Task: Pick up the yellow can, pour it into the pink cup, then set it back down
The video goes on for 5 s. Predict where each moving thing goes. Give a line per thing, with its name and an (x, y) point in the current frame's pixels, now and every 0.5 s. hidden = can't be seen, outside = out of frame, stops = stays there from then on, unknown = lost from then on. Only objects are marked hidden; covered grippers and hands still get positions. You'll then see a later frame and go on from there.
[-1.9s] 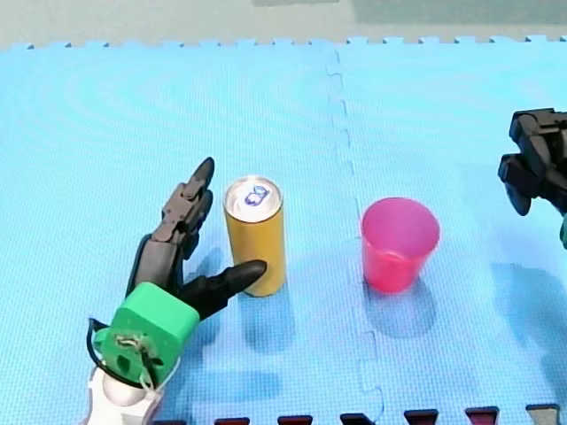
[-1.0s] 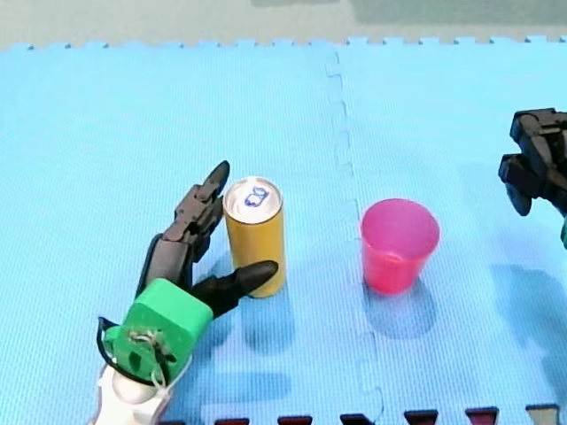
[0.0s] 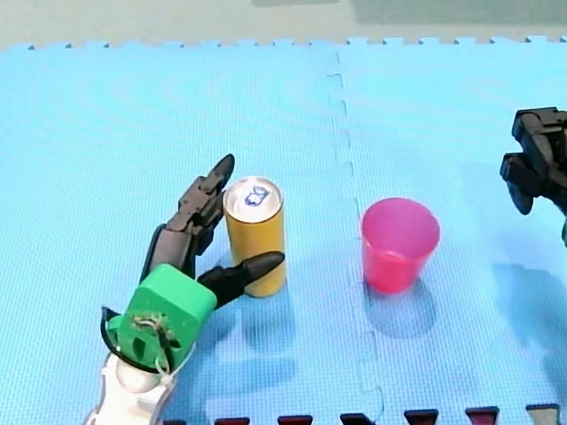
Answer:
yellow can: (256, 237) (259, 236) (267, 235) (270, 232) (264, 228) (269, 192) (274, 160) (278, 144) (290, 124) (320, 126) (350, 141)
robot's left hand: (256, 216) (269, 203) (285, 207) (290, 224) (281, 218) (285, 181) (291, 145) (295, 136) (308, 126) (336, 125) (368, 145)
robot's right hand: (514, 176) (515, 174) (516, 172) (516, 172) (515, 173) (514, 173) (512, 174) (510, 175) (507, 175) (503, 177) (500, 178)

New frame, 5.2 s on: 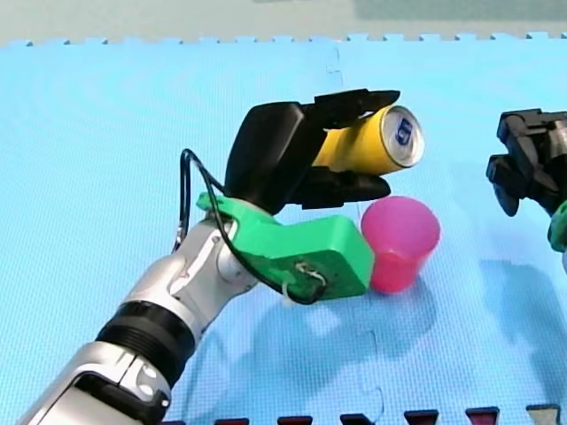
yellow can: (360, 148) (353, 156) (338, 154) (331, 149) (328, 146) (326, 148) (325, 153) (322, 151) (318, 147) (313, 138) (286, 148)
robot's left hand: (378, 158) (373, 164) (354, 161) (348, 160) (345, 159) (343, 162) (342, 166) (339, 167) (335, 166) (330, 146) (304, 148)

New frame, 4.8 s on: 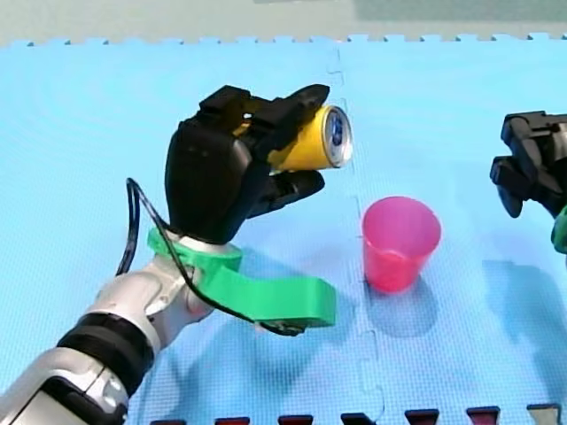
yellow can: (286, 143) (285, 156) (283, 178) (281, 205) (275, 217) (270, 216) (269, 226) (271, 234) (272, 238) (272, 245) (270, 251)
robot's left hand: (303, 147) (302, 149) (301, 168) (300, 200) (293, 203) (286, 198) (286, 208) (287, 219) (291, 223) (294, 229) (288, 237)
robot's right hand: (504, 180) (507, 181) (512, 184) (516, 186) (521, 186) (527, 185) (529, 185) (537, 183) (545, 181) stops

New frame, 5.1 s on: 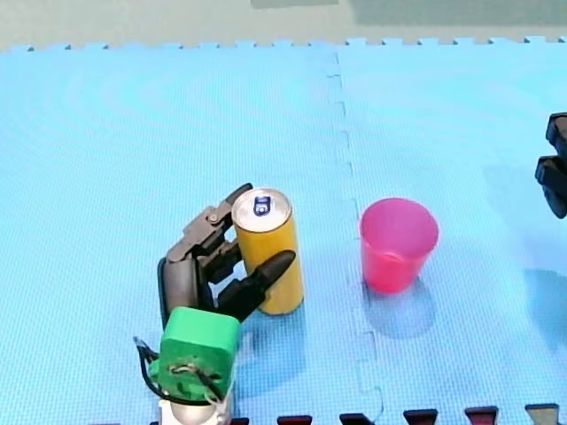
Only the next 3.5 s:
robot's left hand: (287, 240) (275, 229) (247, 238) (248, 236) (249, 237) (240, 233) (231, 234) (237, 243)

